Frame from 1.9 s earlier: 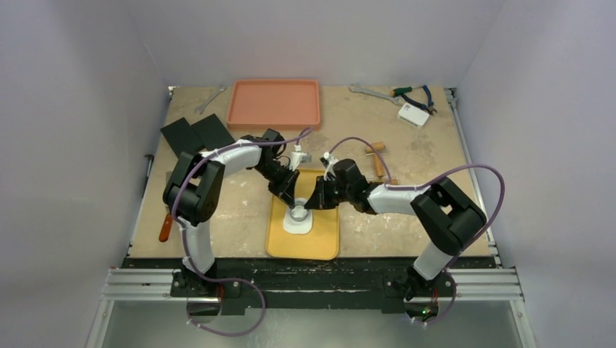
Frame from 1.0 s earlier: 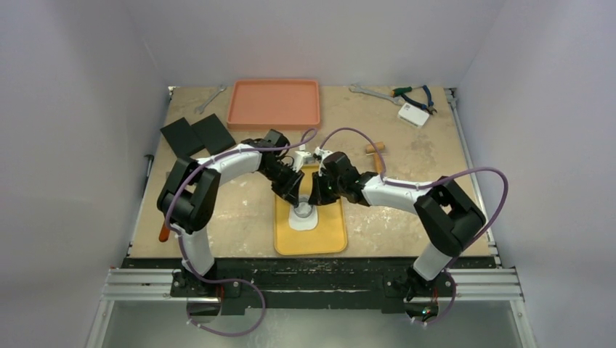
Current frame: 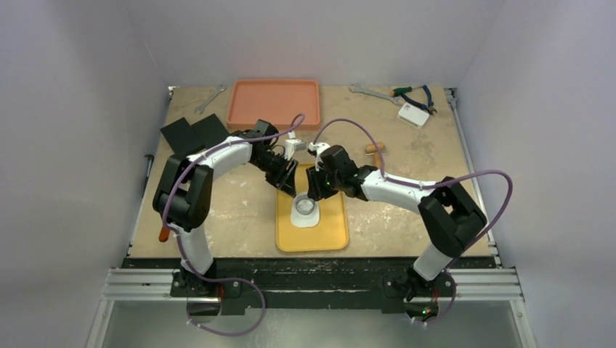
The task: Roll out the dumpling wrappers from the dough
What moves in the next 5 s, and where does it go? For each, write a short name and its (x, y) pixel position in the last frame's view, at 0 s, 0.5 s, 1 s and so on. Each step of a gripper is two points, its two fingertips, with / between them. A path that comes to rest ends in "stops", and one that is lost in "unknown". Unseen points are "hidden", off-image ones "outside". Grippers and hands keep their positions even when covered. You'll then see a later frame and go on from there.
robot's left gripper: (292, 193)/(296, 195) (286, 189)/(290, 191) (273, 169)/(283, 174) (279, 167)/(288, 172) (285, 165)/(285, 166) stops
robot's right gripper: (309, 195)/(317, 192) (306, 197)/(310, 194) (308, 198)/(310, 196) (307, 195)/(308, 193) (307, 194)/(307, 194) (306, 194)/(307, 193) (306, 194)/(306, 194) (309, 197)/(309, 197) (302, 192)/(302, 192) (308, 195)/(308, 195) (307, 195)/(307, 195)

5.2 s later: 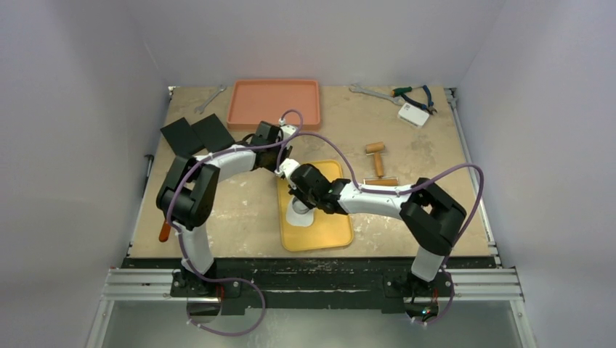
robot's left gripper: (283, 168)/(285, 169) (285, 163)/(294, 167) (285, 174)/(291, 179) (289, 197)/(294, 202) (293, 199)/(297, 202) (297, 200)/(300, 201) (300, 202)/(300, 202) (300, 202)/(300, 202) (296, 201)/(296, 201) stops
robot's right gripper: (306, 196)/(307, 195) (300, 198)/(305, 191) (309, 190)/(317, 187) (310, 199)/(313, 198) (311, 203)/(312, 202) (311, 202)/(312, 202) (311, 204)/(312, 204) (313, 202)/(313, 202) (309, 196)/(309, 195) (308, 200)/(308, 200) (309, 195)/(309, 195)

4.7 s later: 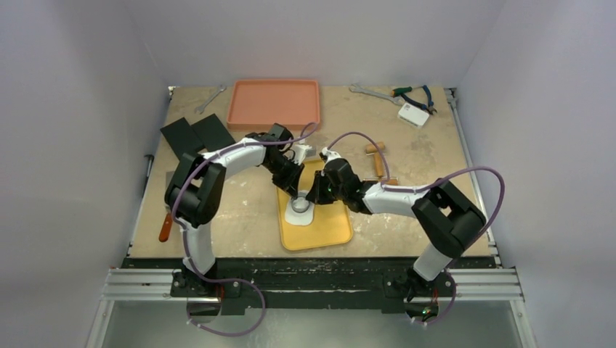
robot's left gripper: (297, 198)/(297, 198) (297, 197)/(297, 197) (297, 199)/(297, 199) (299, 197)/(299, 197) (297, 199)/(297, 199) (300, 203)/(300, 203) (299, 199)/(299, 199) (299, 201)/(299, 201) (299, 208)/(299, 208) stops

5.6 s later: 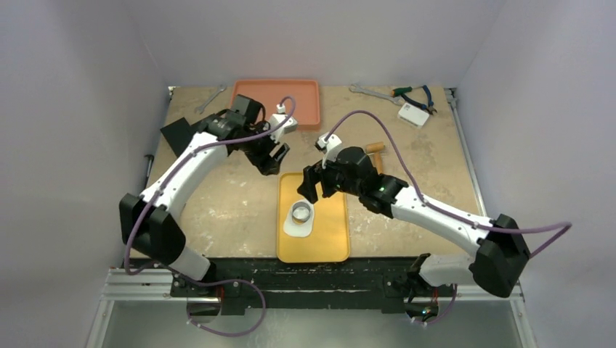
metal spatula with wooden handle: hidden (171, 203) (172, 202) (176, 201) (182, 199) (186, 196) (187, 195) (187, 195) (188, 195) (203, 195) (214, 194)
robot's left gripper: (267, 158)/(278, 171) (147, 171)/(169, 186) (125, 216)/(141, 229) (167, 216)/(180, 229) (203, 188)/(214, 203) (197, 185)/(206, 199) (203, 189)/(206, 196) (202, 189)/(205, 200) (208, 192)/(209, 196) (225, 175)/(227, 180) (238, 174)/(241, 178)
robot's right gripper: (299, 190)/(316, 177) (293, 192)/(311, 173) (288, 200)/(303, 178) (286, 201)/(300, 178) (286, 201)/(300, 178) (287, 203)/(301, 181) (287, 204)/(302, 182) (288, 204)/(302, 182) (287, 204)/(301, 182) (268, 173)/(286, 165) (240, 163)/(255, 163)

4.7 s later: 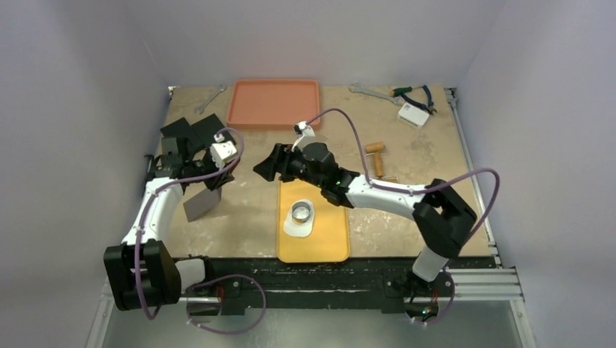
metal spatula with wooden handle: (211, 194) (217, 194) (213, 195) (224, 185) (259, 159) (325, 155) (332, 184) (333, 204) (328, 206) (321, 210) (312, 216)
robot's left gripper: (231, 173)/(234, 177) (240, 173)/(243, 177) (238, 171)/(241, 175) (237, 151)/(247, 166) (211, 102)/(230, 116) (252, 151)/(267, 162) (266, 160)/(281, 173) (268, 167)/(283, 175) (272, 173)/(286, 182) (272, 180)/(286, 187) (273, 182)/(281, 184)
robot's right gripper: (255, 169)/(270, 167) (237, 164)/(248, 164) (235, 163)/(237, 163) (241, 158)/(243, 157) (260, 130)/(263, 126) (326, 137)/(329, 133) (340, 184)/(342, 180) (332, 188)/(334, 184) (325, 194)/(326, 189) (315, 201)/(316, 196) (295, 220)/(296, 215)

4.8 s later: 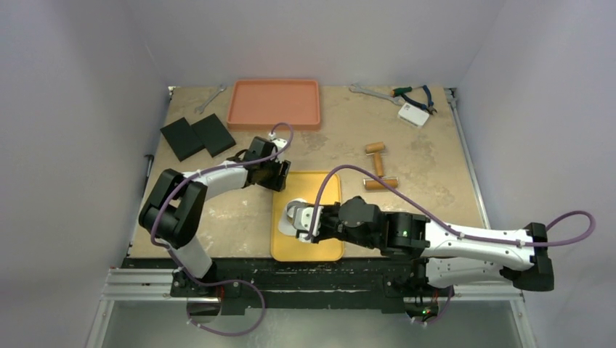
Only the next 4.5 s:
yellow cutting board: (307, 216) (306, 217) (305, 218) (305, 218) (306, 216) (304, 217) (300, 221) stops
metal spatula with wooden handle: (311, 216) (314, 216) (316, 216) (317, 210) (313, 200) (313, 199) (317, 206) (319, 210) (317, 201) (315, 192)
robot's right gripper: (301, 215)/(302, 210) (300, 220)/(301, 216) (302, 221)/(303, 216) (313, 208)/(314, 203) (315, 192)/(316, 188) (318, 167)/(320, 163) (324, 179)/(327, 176) (312, 178)/(316, 175) (312, 165)/(316, 163) (313, 157)/(317, 154)

